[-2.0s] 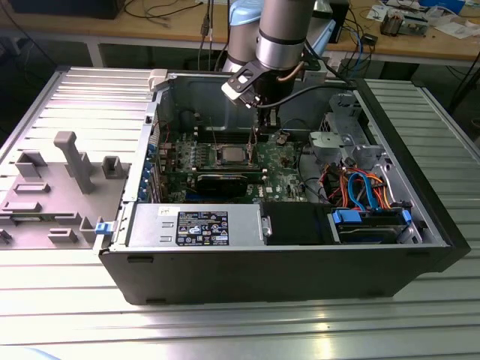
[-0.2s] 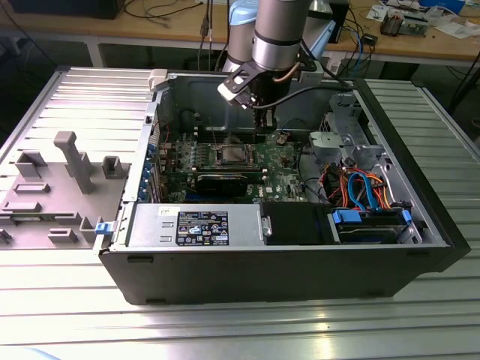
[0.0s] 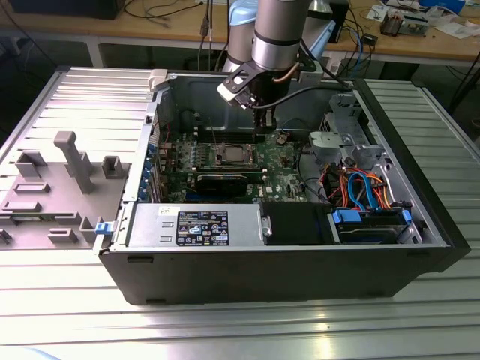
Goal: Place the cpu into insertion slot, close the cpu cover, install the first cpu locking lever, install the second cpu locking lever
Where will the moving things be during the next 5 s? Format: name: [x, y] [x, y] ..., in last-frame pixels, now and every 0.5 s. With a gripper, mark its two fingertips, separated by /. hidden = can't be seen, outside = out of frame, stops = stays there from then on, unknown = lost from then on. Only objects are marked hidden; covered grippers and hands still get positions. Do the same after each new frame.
gripper: [259, 141]/[259, 141] [258, 141]/[258, 141] [258, 141]/[258, 141] [257, 142]/[257, 142] [254, 143]/[254, 143] [243, 145]/[243, 145] [236, 147]/[236, 146] [230, 148]/[230, 148] [227, 150]/[227, 150] [225, 153]/[225, 153] [225, 154]/[225, 154]

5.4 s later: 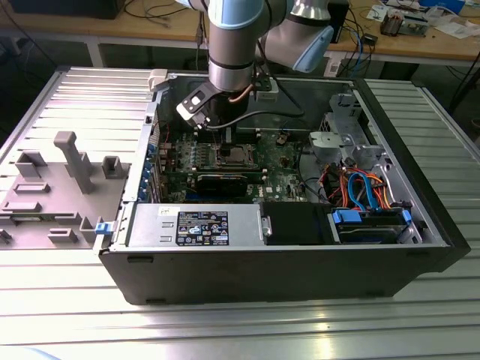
gripper: [225, 155]/[225, 154] [225, 154]/[225, 154] [226, 152]/[226, 152] [234, 152]/[234, 152] [234, 152]/[234, 152] [234, 152]/[234, 152] [234, 152]/[234, 152] [235, 143]/[235, 143] stops

